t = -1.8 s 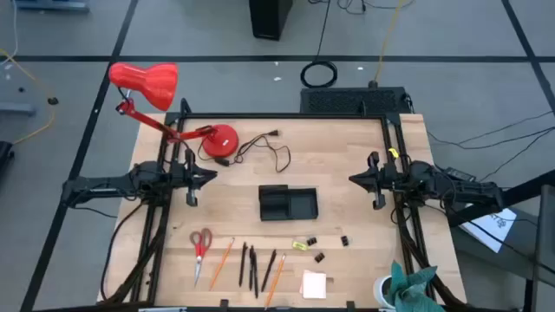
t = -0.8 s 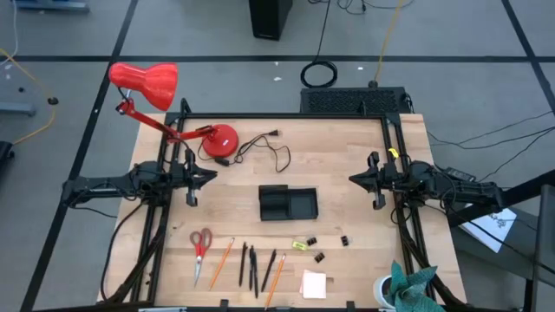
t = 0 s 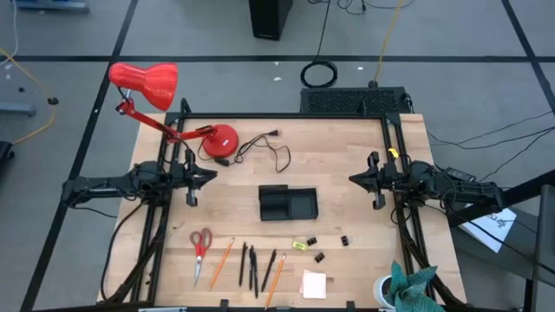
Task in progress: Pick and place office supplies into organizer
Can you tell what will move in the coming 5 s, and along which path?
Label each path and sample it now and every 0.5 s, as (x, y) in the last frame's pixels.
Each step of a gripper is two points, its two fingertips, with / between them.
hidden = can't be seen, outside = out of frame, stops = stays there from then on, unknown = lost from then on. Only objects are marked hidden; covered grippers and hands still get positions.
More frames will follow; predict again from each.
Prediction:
robot's left gripper: (218, 172)/(218, 175) (218, 172)/(218, 175) (218, 172)/(218, 175) (218, 172)/(218, 175) (218, 172)/(218, 175) (218, 172)/(218, 175) (218, 172)/(218, 174) (212, 165)/(212, 168) (210, 156)/(211, 158) stops
robot's right gripper: (349, 179)/(349, 179) (349, 179)/(349, 179) (349, 179)/(349, 179) (349, 179)/(349, 179) (349, 179)/(349, 179) (349, 179)/(349, 179) (349, 176)/(349, 175) (347, 181)/(347, 179) (326, 193)/(326, 188) (309, 218)/(308, 213) (311, 238)/(307, 228)

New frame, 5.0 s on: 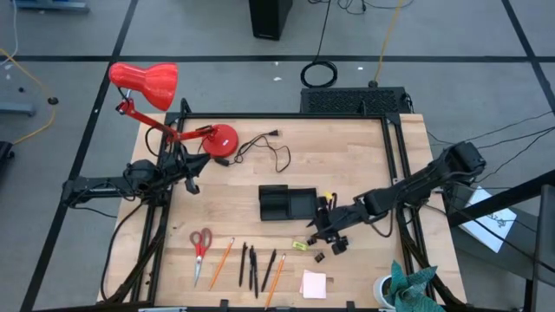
black binder clip: (311, 241) (311, 241) (311, 241) (311, 241) (311, 240) (310, 240) hidden hidden (274, 211) stops
robot's right gripper: (311, 238)/(307, 228) (312, 241)/(308, 231) (311, 243)/(308, 234) (310, 243)/(307, 234) (311, 243)/(310, 239) (307, 242)/(307, 241) (277, 225)/(277, 225) (271, 216)/(271, 216) (275, 213)/(275, 213) (277, 215)/(277, 215) (277, 212)/(276, 205)

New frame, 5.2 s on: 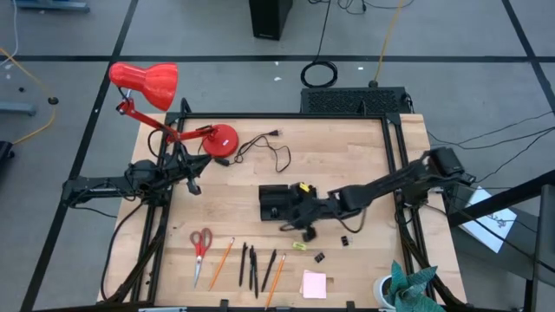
black binder clip: (319, 257) (319, 257) (319, 257) (319, 257) (320, 260) (319, 260) (300, 236) (284, 219) (277, 210) stops
robot's right gripper: (287, 221)/(284, 211) (313, 252)/(308, 244) (319, 258)/(314, 250) (318, 257)/(315, 252) (318, 258)/(317, 257) (318, 259)/(318, 259) (302, 238)/(302, 238) (280, 211)/(280, 211) (276, 209)/(276, 209) (278, 212)/(278, 211) (279, 216)/(278, 212)

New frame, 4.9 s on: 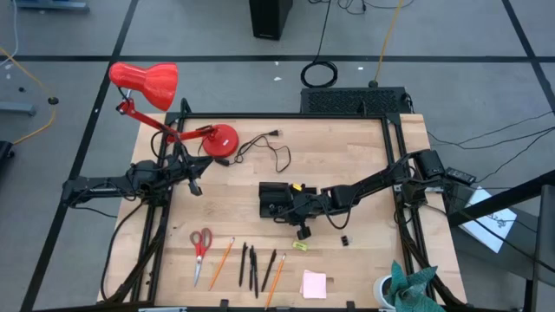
black binder clip: (345, 241) (345, 241) (345, 241) hidden hidden (345, 241) (345, 241) (345, 241) (336, 242) (309, 233) (286, 217)
robot's right gripper: (279, 217)/(278, 214) (297, 216)/(296, 209) (332, 224)/(332, 218) (333, 229)/(335, 225) (339, 236)/(346, 229) (346, 241)/(351, 235) (346, 243)/(351, 237) (348, 243)/(351, 240) (345, 243)/(345, 243) (313, 233)/(313, 233) (285, 215)/(285, 215)

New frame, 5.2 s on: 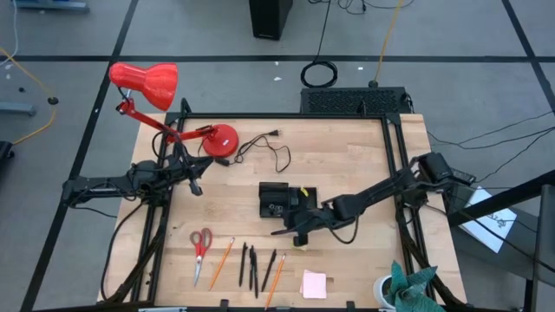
robot's right gripper: (280, 214)/(280, 214) (277, 206)/(277, 206) (280, 207)/(280, 207) (280, 209)/(280, 206) (288, 198)/(288, 198) (301, 223)/(301, 223) (311, 213)/(311, 213) (302, 219)/(302, 219) (303, 198)/(303, 198) (322, 177)/(322, 177) (328, 173)/(328, 173)

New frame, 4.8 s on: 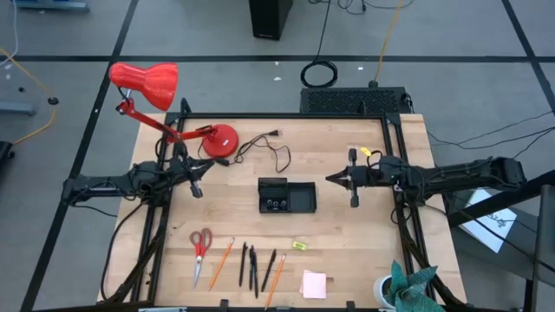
robot's left gripper: (214, 160)/(215, 162) (229, 179)/(229, 181) (244, 203)/(244, 205) (230, 238)/(230, 239) (228, 241)/(231, 244) (223, 240)/(232, 248) (223, 241)/(231, 250) (227, 245)/(230, 249) (233, 243)/(233, 244) (257, 236)/(258, 236) (288, 196)/(288, 196)
robot's right gripper: (326, 178)/(326, 178) (329, 171)/(329, 171) (329, 175)/(329, 175) (331, 184)/(331, 184) (334, 188)/(334, 188) stops

